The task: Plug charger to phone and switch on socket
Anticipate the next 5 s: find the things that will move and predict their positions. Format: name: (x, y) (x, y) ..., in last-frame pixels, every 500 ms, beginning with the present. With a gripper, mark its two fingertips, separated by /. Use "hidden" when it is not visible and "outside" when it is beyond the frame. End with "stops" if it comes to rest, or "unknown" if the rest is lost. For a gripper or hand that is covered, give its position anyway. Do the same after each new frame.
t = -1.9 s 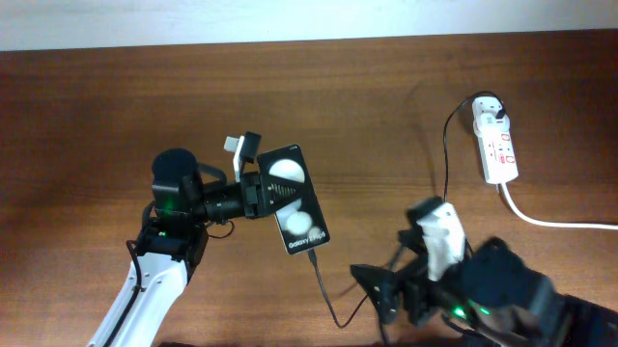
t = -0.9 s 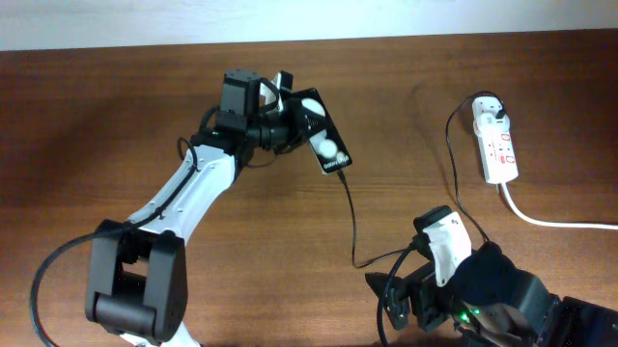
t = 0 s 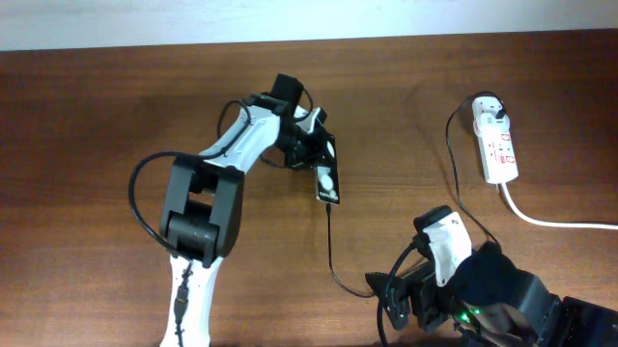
robot's left gripper: (336, 165)/(337, 164) (335, 171)/(343, 168) (324, 169)/(359, 157) (309, 170)/(347, 160) (246, 163)/(290, 156) (144, 202)/(210, 192) (99, 235)/(170, 215) outside outside outside outside
robot's right gripper: (368, 277)/(416, 247) (368, 277)/(416, 247) (368, 277)/(416, 247) (368, 277)/(416, 247) (368, 277)/(416, 247) (368, 277)/(416, 247) (358, 284)/(403, 251) (363, 247)/(363, 247) (531, 174)/(531, 174) (510, 138)/(510, 139) (507, 133)/(507, 134)

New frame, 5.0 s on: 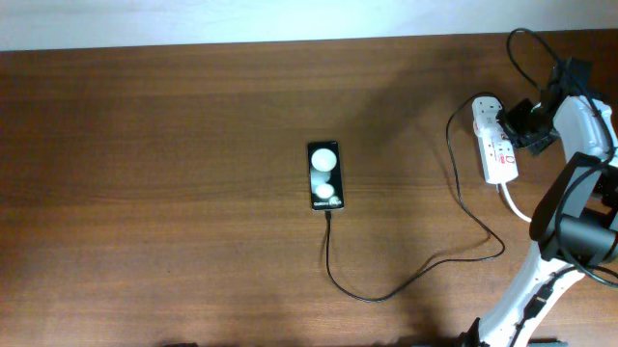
robot's left gripper: outside outside outside outside outside outside outside (129, 227)/(178, 211) (149, 225)/(198, 216) stops
robot's right gripper: (507, 133)/(507, 134) (502, 135)/(502, 135) (500, 137)/(501, 137) (498, 159)/(498, 159) (598, 84)/(598, 84) outside outside outside outside outside outside

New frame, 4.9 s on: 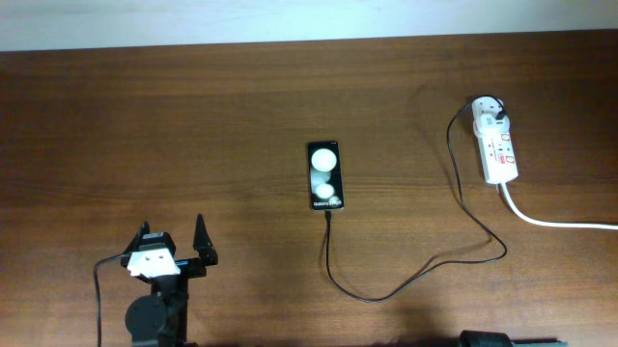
robot's right gripper: outside outside outside (481, 191)/(523, 198) (456, 201)/(493, 212) (456, 201)/(493, 212) (448, 206)/(499, 208) stops

